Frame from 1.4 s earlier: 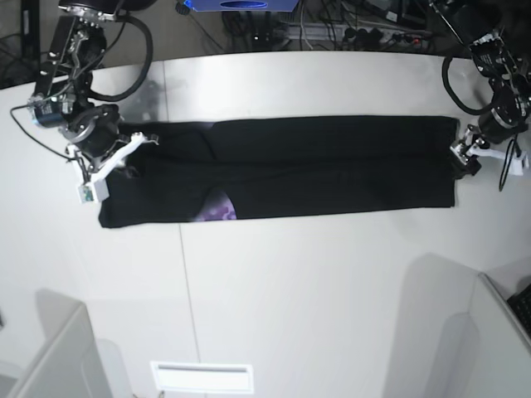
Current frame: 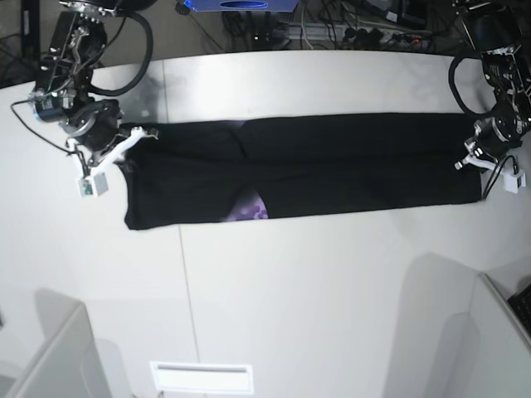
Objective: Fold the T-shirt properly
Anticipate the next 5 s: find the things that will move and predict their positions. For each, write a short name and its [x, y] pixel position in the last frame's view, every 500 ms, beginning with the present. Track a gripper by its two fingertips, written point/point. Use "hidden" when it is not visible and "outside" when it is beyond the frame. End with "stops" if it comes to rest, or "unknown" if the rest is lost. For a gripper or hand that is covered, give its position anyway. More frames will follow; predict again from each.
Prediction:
black T-shirt with purple and orange print: [302, 167] [293, 170] [267, 171] [259, 171] [254, 171] [244, 173] [240, 173] stops
robot's left gripper: [464, 176]/[461, 178] [446, 184]/[443, 185] [375, 183]/[372, 182] [334, 181]/[331, 180] [308, 185]/[304, 185] [293, 194]/[290, 194] [277, 195]/[273, 195] [277, 195]/[274, 195] [284, 195]/[266, 195] [247, 195]/[222, 192] [398, 188]/[398, 188]
robot's right gripper: [139, 175]/[139, 175] [132, 174]/[131, 174] [132, 174]/[132, 174] [132, 174]/[131, 174] [132, 174]/[132, 174] [132, 170]/[131, 170] [131, 171]/[131, 171] [133, 171]/[132, 171] [133, 170]/[132, 170] [132, 170]/[132, 170] [150, 194]/[124, 190]

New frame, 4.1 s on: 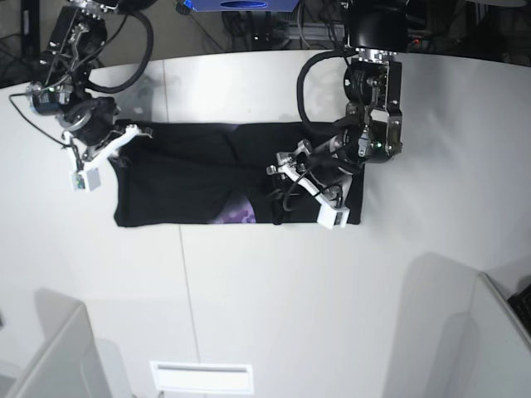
black T-shirt with purple and orange print: [240, 173] [240, 173] [240, 173] [240, 173] [240, 173] [240, 173] [238, 172] [236, 171] [247, 173] [259, 176] [260, 180]
robot's left gripper: [284, 195]/[263, 195] [251, 208]/[225, 203] [431, 173]/[431, 173] [462, 156]/[462, 156] [451, 161]/[451, 161] [414, 174]/[414, 174] [377, 182]/[377, 182] [352, 184]/[352, 184] [340, 185]/[340, 185] [335, 190]/[335, 190] [315, 199]/[315, 199]
robot's right gripper: [133, 170]/[132, 170] [132, 171]/[132, 171] [155, 202]/[126, 194] [113, 204]/[94, 187] [139, 194]/[118, 184] [147, 186]/[133, 181] [141, 183]/[139, 182] [145, 187]/[142, 187] [173, 203]/[169, 204] [219, 203]/[215, 204] [231, 209]/[227, 209]

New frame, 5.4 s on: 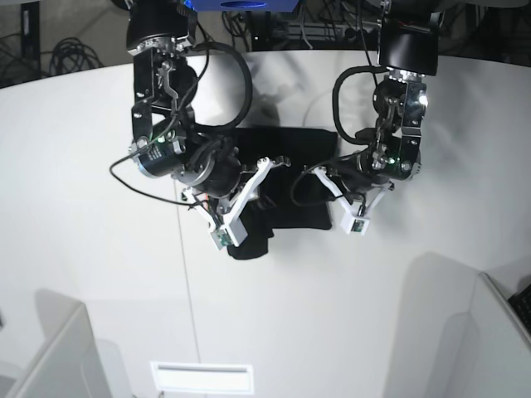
black T-shirt with purple and orange print: [265, 182] [269, 182] [275, 182] [277, 182] [279, 182] [284, 178] [292, 172] stops
robot's left gripper: [319, 196]/[319, 196] [374, 181]/[374, 181] [444, 142]/[444, 142] [447, 140]/[447, 140] [447, 139]/[447, 139] [447, 140]/[447, 140] [448, 140]/[448, 140] [448, 140]/[448, 140] [461, 140]/[460, 140] [465, 137]/[465, 137] [464, 137]/[464, 137]
robot's right gripper: [272, 211]/[268, 212] [282, 212]/[278, 213] [295, 214]/[291, 214] [305, 210]/[301, 210] [302, 202]/[298, 203] [309, 198]/[306, 198] [321, 192]/[317, 192] [329, 184]/[304, 185] [359, 172]/[332, 179] [418, 140]/[395, 159] [316, 214]/[315, 214]

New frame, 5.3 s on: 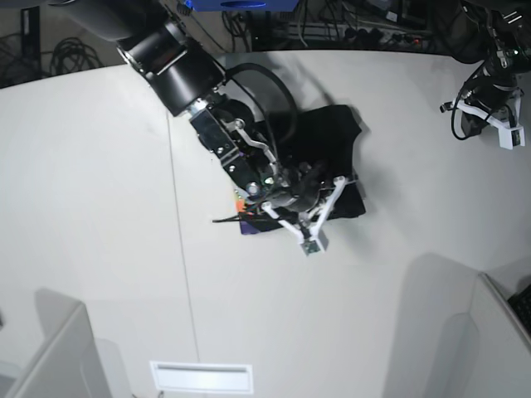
black T-shirt with purple and orange print: [295, 169] [295, 169] [295, 169] [295, 169] [295, 169] [291, 168] [287, 167] [282, 165] [268, 157] [259, 154] [252, 152]
robot's left gripper: [464, 136]/[464, 136] [462, 137]/[462, 137] [394, 175]/[394, 175] [387, 176]/[359, 182] [386, 164]/[356, 175] [350, 177]/[320, 189] [332, 172]/[319, 176] [311, 174]/[306, 173] [292, 177]/[287, 173] [266, 181]/[263, 175] [255, 186]/[254, 179]
robot's right gripper: [330, 217]/[329, 217] [394, 200]/[393, 200] [242, 239]/[242, 239] [194, 200]/[193, 200] [197, 196]/[196, 196] [187, 185]/[187, 185] [156, 184]/[155, 184] [103, 167]/[103, 167] [85, 155]/[85, 155] [71, 147]/[70, 147] [74, 146]/[73, 145]

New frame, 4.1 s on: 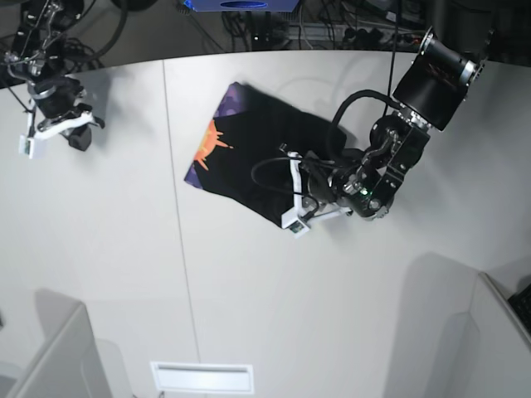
black T-shirt with purple and orange print: [265, 156] [258, 154] [250, 152] [257, 145] [247, 134] [247, 138] [243, 151] stops
robot's left gripper: [286, 179]/[281, 175] [265, 183]/[261, 177] [252, 191]/[251, 183] [252, 183]/[254, 176] [231, 171]/[233, 164] [232, 176]/[234, 169] [211, 224]/[219, 183] [284, 259]/[284, 259] [368, 180]/[368, 179] [439, 116]/[439, 116] [433, 37]/[433, 37]
robot's right gripper: [81, 154]/[81, 153] [72, 146]/[72, 146] [74, 145]/[74, 145] [79, 133]/[79, 133] [79, 133]/[79, 133] [79, 134]/[79, 133] [79, 135]/[79, 135] [83, 141]/[83, 141] [92, 133]/[91, 133] [102, 95]/[102, 95] [101, 40]/[100, 40]

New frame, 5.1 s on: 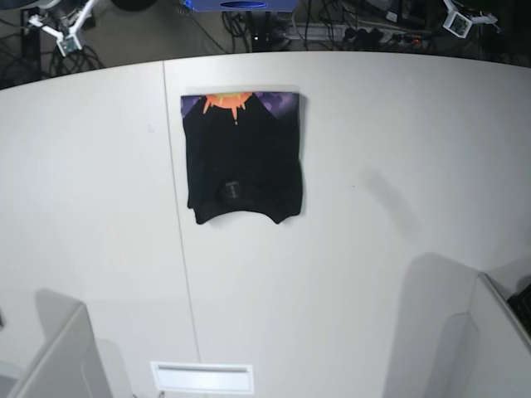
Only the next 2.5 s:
robot's left gripper: [433, 29]/[432, 29] outside outside outside outside outside
robot's right gripper: [90, 31]/[90, 31] outside outside outside outside outside

